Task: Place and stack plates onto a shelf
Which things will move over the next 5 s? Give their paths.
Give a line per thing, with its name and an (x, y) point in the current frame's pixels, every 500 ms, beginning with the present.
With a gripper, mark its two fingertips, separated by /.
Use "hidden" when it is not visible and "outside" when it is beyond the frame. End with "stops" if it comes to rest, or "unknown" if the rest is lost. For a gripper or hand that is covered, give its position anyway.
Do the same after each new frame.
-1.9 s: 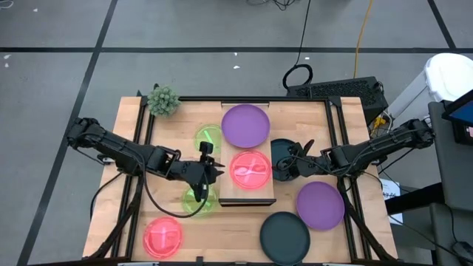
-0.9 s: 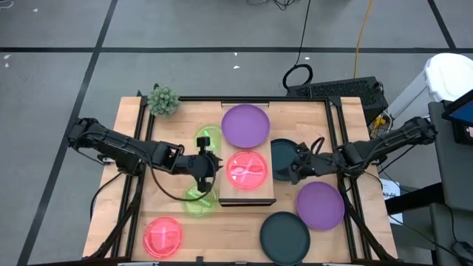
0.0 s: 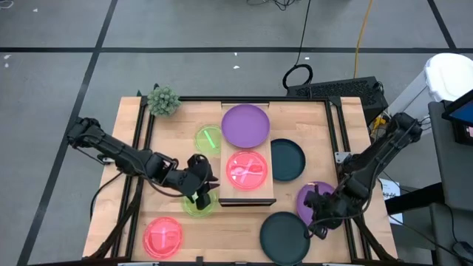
purple plate: (320, 205) (320, 205) (320, 205) (317, 204) (314, 201) (313, 197) (313, 195) (314, 190) (315, 185) (307, 173) (291, 153)
robot's left gripper: (218, 180)/(219, 185) (214, 190)/(215, 195) (210, 199)/(211, 203) (207, 198)/(208, 203) (207, 198)/(208, 202) (207, 198)/(208, 202) (207, 198)/(208, 202) (207, 195)/(209, 199) (207, 194)/(209, 199) (205, 192)/(207, 196) (202, 191)/(204, 195)
robot's right gripper: (312, 226)/(313, 226) (319, 240)/(318, 231) (318, 233)/(317, 227) (318, 228)/(318, 228) (319, 228)/(318, 222) (317, 221)/(317, 220) (318, 222)/(318, 222) (324, 223)/(324, 223) (326, 212)/(326, 212) (317, 197)/(317, 197) (303, 178)/(303, 178)

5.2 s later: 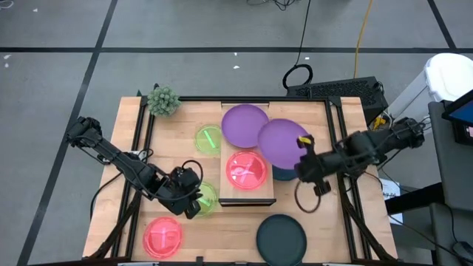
purple plate: (284, 143) (269, 112) (251, 115) (243, 118) (243, 121) (242, 123) stops
robot's left gripper: (200, 190)/(203, 195) (199, 175)/(202, 179) (197, 167)/(200, 170) (197, 166)/(200, 170) (197, 166)/(200, 169) (197, 166)/(200, 169) (197, 167)/(200, 170) (198, 166)/(201, 169) (199, 163)/(202, 167) (199, 164)/(201, 168) (198, 168)/(201, 172)
robot's right gripper: (295, 167)/(295, 167) (279, 137)/(279, 137) (262, 134)/(262, 134) (260, 136)/(260, 136) (261, 140)/(261, 140) (259, 140)/(258, 139) (261, 140)/(260, 137) (249, 124)/(249, 123) (255, 126)/(255, 126) (258, 127)/(258, 127) (258, 122)/(258, 122)

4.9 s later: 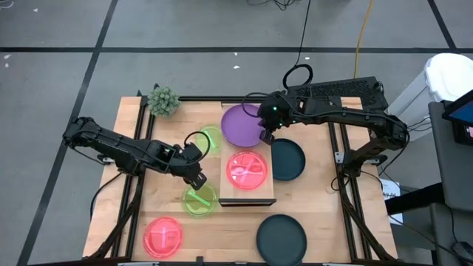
translucent pink plate: (163, 237) (163, 237) (163, 237) (163, 237) (163, 237) (163, 237) (163, 237) (163, 236) (166, 238) (172, 240) (192, 216)
robot's left gripper: (199, 166)/(202, 169) (190, 185)/(192, 189) (178, 203)/(177, 210) (164, 212)/(161, 223) (163, 214)/(162, 222) (166, 214)/(165, 221) (165, 213)/(164, 221) (165, 215)/(164, 218) (165, 218)/(165, 218) (168, 221)/(168, 221) (183, 202)/(183, 202)
robot's right gripper: (258, 123)/(258, 123) (263, 119)/(263, 119) (267, 147)/(267, 147) (272, 167)/(272, 167) (274, 173)/(274, 173) stops

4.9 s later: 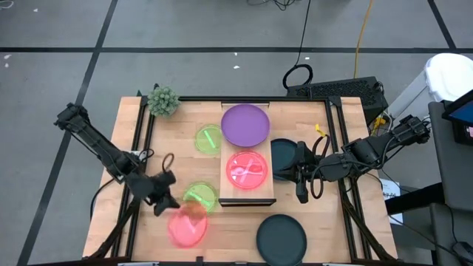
translucent pink plate: (188, 224) (209, 184) (216, 150) (226, 137) (242, 145) (252, 156) (246, 163) (248, 169) stops
robot's left gripper: (179, 208)/(179, 208) (198, 179)/(198, 179) (204, 143)/(204, 143) (210, 133)/(210, 133) (227, 138)/(227, 138) (233, 150)/(233, 150) (227, 155)/(227, 155) (228, 164)/(228, 164) (231, 165)/(231, 165) (227, 166)/(227, 166) (226, 166)/(227, 166)
robot's right gripper: (275, 173)/(275, 173) (275, 173)/(275, 173) (275, 173)/(275, 173) (275, 173)/(275, 173) (278, 180)/(278, 180) (285, 186)/(285, 186) stops

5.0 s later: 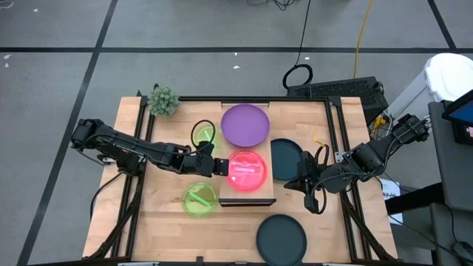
robot's left gripper: (226, 166)/(227, 166) (224, 165)/(228, 165) (223, 164)/(227, 165) (221, 165)/(226, 166) (210, 167)/(214, 169) (202, 175)/(206, 178) (195, 182)/(199, 185) (193, 186)/(197, 189) (194, 183)/(198, 187) (195, 181)/(199, 185) (196, 178)/(199, 182)
robot's right gripper: (285, 186)/(285, 186) (285, 186)/(285, 186) (285, 186)/(285, 186) (285, 186)/(285, 186) (285, 186)/(285, 186) (293, 194)/(293, 194) (297, 225)/(302, 223) (299, 223)/(303, 220) (297, 224)/(300, 222) (295, 225)/(296, 224) (294, 228)/(294, 228)

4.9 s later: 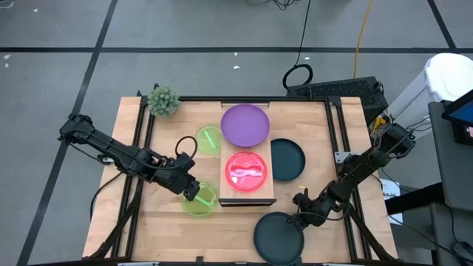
dark teal plate: (279, 239) (275, 245) (262, 217) (250, 189) (249, 148) (250, 116) (246, 111) (243, 117) (246, 120) stops
robot's left gripper: (196, 179)/(199, 183) (196, 176)/(200, 180) (198, 169)/(202, 174) (198, 171)/(201, 175) (199, 167)/(202, 172) (200, 157)/(204, 161) (198, 153)/(202, 157) stops
robot's right gripper: (294, 227)/(294, 227) (292, 233)/(292, 233) (281, 230)/(281, 230) (266, 201)/(266, 201) (271, 152)/(271, 152) (268, 122)/(268, 122) (262, 118)/(262, 118) (264, 126)/(264, 126) (266, 128)/(266, 128) stops

